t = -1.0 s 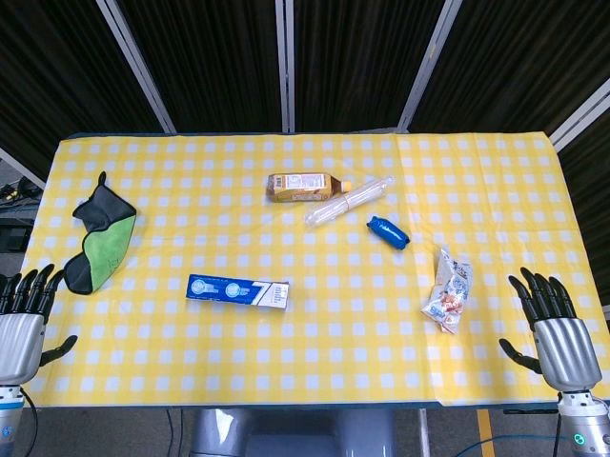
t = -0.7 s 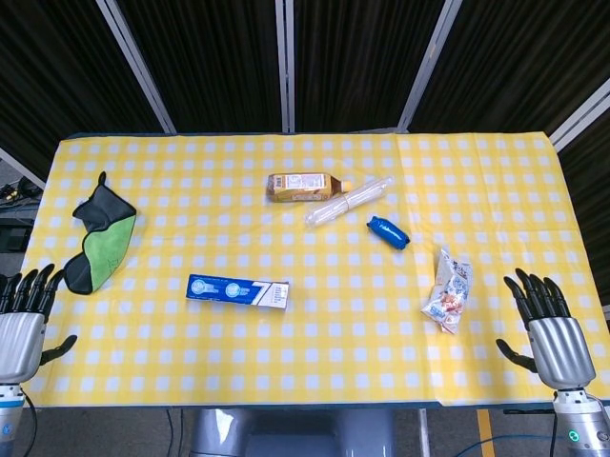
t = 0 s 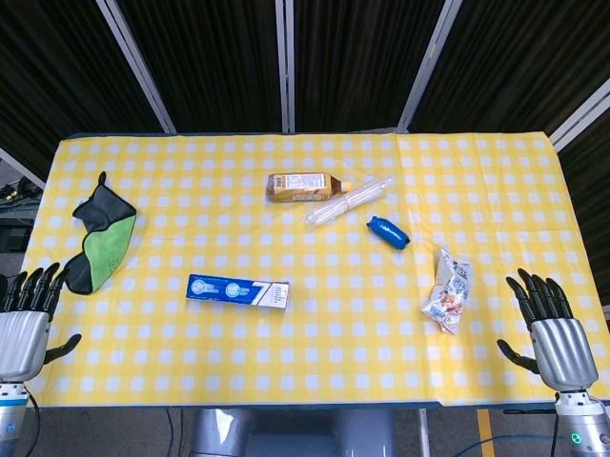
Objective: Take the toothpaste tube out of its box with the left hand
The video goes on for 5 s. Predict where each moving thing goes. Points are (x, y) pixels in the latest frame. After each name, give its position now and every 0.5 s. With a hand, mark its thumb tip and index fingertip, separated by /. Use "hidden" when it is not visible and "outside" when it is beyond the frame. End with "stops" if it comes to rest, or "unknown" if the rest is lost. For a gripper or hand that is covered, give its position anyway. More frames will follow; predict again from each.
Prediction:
blue and white toothpaste box: (237, 291) (237, 291) (237, 291) (237, 291) (237, 291) (239, 290) (218, 271) (193, 239) (184, 211) (192, 204) (181, 213)
toothpaste tube: hidden hidden hidden hidden hidden hidden hidden hidden (220, 221) (265, 299) (242, 320)
left robot hand: (80, 335)/(68, 269) (112, 323)/(116, 258) (156, 308)/(173, 255) (194, 312)/(216, 268) (211, 310)/(231, 268) (213, 305)/(230, 267) (193, 287)/(208, 248) (171, 254)/(188, 218) (165, 224)/(188, 198) (172, 216)/(204, 201) (161, 226)/(187, 201)
right robot hand: (498, 341)/(507, 278) (500, 340)/(511, 276) (504, 338)/(518, 273) stops

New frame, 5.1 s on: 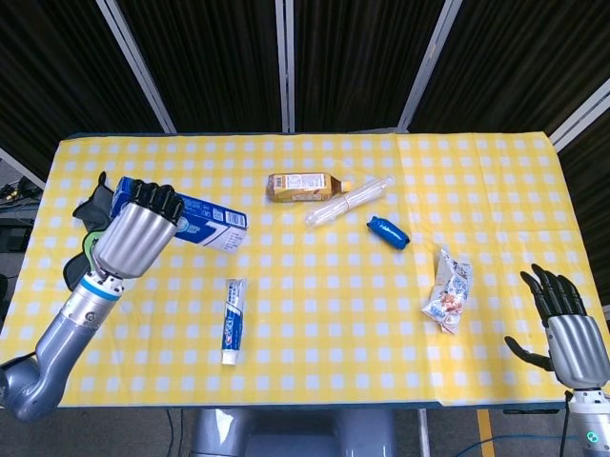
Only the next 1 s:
blue and white toothpaste box: (178, 215) (199, 253) (214, 262)
left robot hand: (158, 228)/(182, 201) (170, 268)/(187, 230) (177, 288)/(189, 236)

